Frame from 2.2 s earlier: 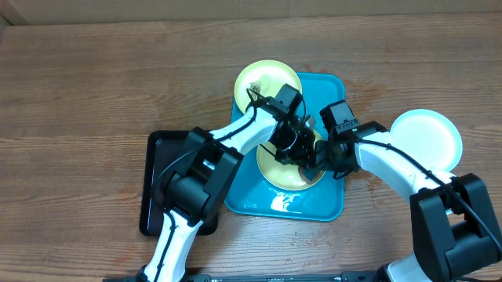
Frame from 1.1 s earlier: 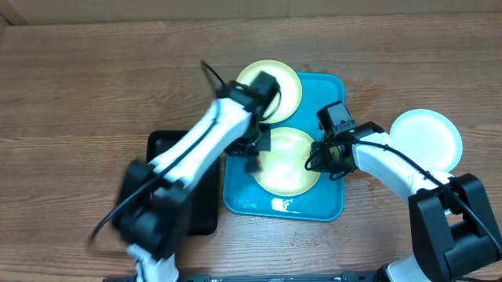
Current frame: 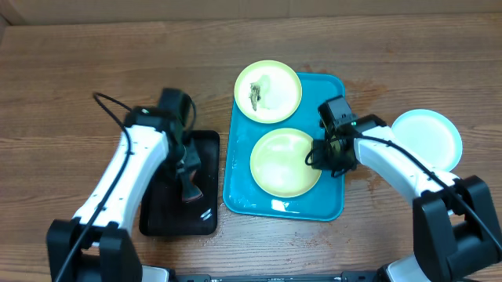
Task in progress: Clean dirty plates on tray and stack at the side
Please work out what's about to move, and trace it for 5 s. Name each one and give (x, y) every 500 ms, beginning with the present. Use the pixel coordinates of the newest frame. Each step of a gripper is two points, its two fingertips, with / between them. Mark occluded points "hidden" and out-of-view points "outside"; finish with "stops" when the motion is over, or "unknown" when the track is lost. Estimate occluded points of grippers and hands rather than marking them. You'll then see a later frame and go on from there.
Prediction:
yellow plate: (285, 162) (235, 145) (180, 160) (185, 161) (188, 162) (189, 162) (189, 162) (190, 161) (242, 114) (326, 121) (418, 142)
robot's left gripper: (168, 172)/(190, 165) (131, 130)/(162, 113) (112, 123)/(156, 99) stops
robot's right gripper: (321, 162)/(321, 162) (265, 129)/(265, 129) (225, 150)/(225, 150) (221, 163)/(221, 163) (224, 160)/(224, 160) (222, 162)/(222, 162) (222, 162)/(222, 162) (223, 161)/(223, 161) (276, 116)/(276, 116) (410, 113)/(410, 113) (438, 168)/(439, 171)

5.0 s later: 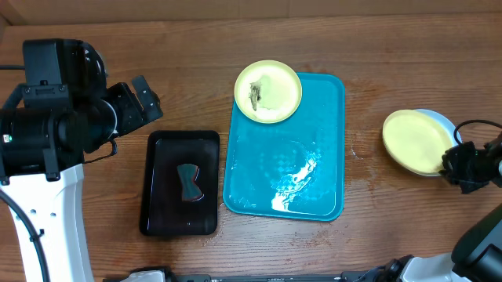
yellow plate: (268, 92) (268, 92) (269, 91) (269, 99) (278, 130) (288, 156) (286, 160) (284, 163) stops
green sponge: (189, 183) (189, 183) (189, 183) (189, 183) (189, 183) (189, 183) (190, 185) (190, 188) (191, 190) (192, 185) (187, 193)
robot's left gripper: (113, 123)/(156, 100) (113, 123)/(156, 100) (113, 123)/(156, 100) (113, 123)/(156, 100) (113, 123)/(156, 100) (113, 124)/(156, 100) (121, 133)/(163, 113) (179, 181)/(197, 175) (194, 198)/(194, 198) (176, 180)/(194, 175) (183, 187)/(183, 187)
robot's right gripper: (438, 168)/(439, 171) (374, 83)/(391, 90) (292, 81)/(319, 78) (304, 100)/(304, 100) (310, 102)/(310, 102) (316, 158)/(316, 158) (315, 159)/(325, 160) (315, 158)/(337, 156) (315, 159)/(336, 158) (317, 161)/(335, 160) (330, 154)/(345, 155)

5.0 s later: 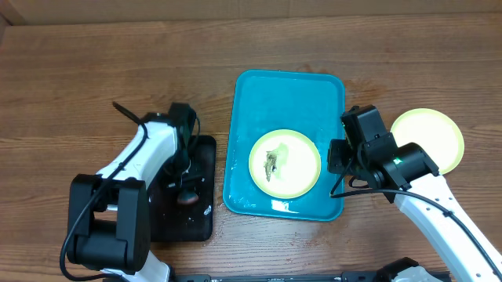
green sponge: (187, 193) (180, 147) (218, 154) (256, 161) (264, 164) (280, 161) (298, 169) (266, 179) (280, 171) (294, 164) (293, 166)
robot's left gripper: (183, 187)/(183, 187) (177, 141)/(177, 141) (195, 115)/(195, 115) (268, 148)/(268, 147) (267, 159)/(267, 159) (269, 146)/(270, 146) (304, 167)/(304, 167) (261, 176)/(261, 176) (246, 148)/(246, 148) (293, 142)/(293, 142) (302, 162)/(302, 162)
robot's right gripper: (330, 154)/(345, 155) (315, 159)/(331, 160) (317, 166)/(317, 166) (317, 166)/(317, 166) (317, 166)/(317, 166) (315, 166)/(315, 166) (317, 166)/(317, 166) (313, 166)/(313, 166) (310, 166)/(310, 166) (316, 166)/(316, 166) (316, 167)/(316, 167)

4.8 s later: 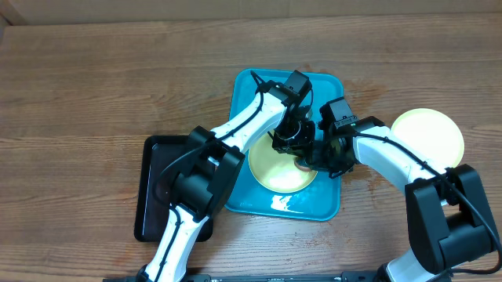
yellow plate: (283, 159) (280, 165) (276, 164) (278, 164) (278, 164) (275, 155) (240, 151) (179, 168) (178, 165) (182, 166) (183, 167)
green sponge: (303, 160) (278, 176) (251, 161) (207, 151) (179, 160) (192, 181) (192, 181) hidden hidden hidden hidden
robot's left gripper: (308, 155)/(309, 155) (274, 174)/(274, 174) (239, 157)/(240, 157) (210, 128)/(211, 128) (180, 159)/(180, 159) (173, 177)/(194, 169) (115, 132)/(153, 109) (91, 148)/(137, 121) (95, 144)/(141, 117) (106, 137)/(148, 110) (86, 150)/(134, 123)
robot's right gripper: (317, 166)/(317, 166) (314, 167)/(314, 167) (310, 167)/(310, 167) (312, 167)/(312, 167) (313, 167)/(313, 167) (318, 170)/(318, 170) (269, 130)/(269, 130) (219, 155)/(219, 155) (217, 161)/(217, 161) stops

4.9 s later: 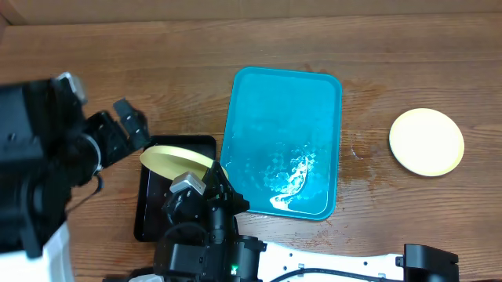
yellow plate: (184, 167) (183, 166) (183, 164) (233, 110) (420, 86) (427, 142) stops
robot's left gripper: (102, 143)/(146, 116) (52, 169)/(106, 137) stops
robot's right gripper: (220, 164)/(220, 164) (220, 164)/(220, 164) (221, 163)/(221, 162) (264, 117)/(264, 117) (454, 120)/(454, 120) (451, 148)/(461, 164) (377, 111)/(393, 118) (312, 133)/(337, 134) (300, 137)/(337, 139) (324, 105)/(367, 92) (355, 164)/(399, 152)

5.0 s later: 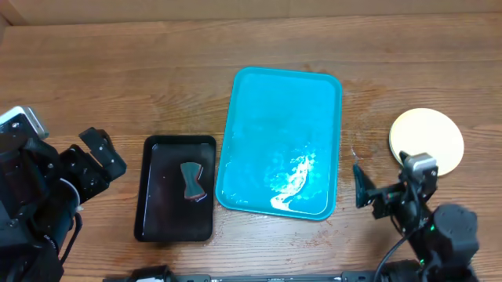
robot's left gripper: (53, 167)/(106, 135) (52, 167)/(106, 135) (52, 167)/(106, 135) (50, 158)/(104, 127) (104, 135)/(153, 127) (138, 158)/(180, 160) (150, 165)/(188, 166) stops
robot's right gripper: (355, 164)/(399, 152) (341, 170)/(380, 154) stops

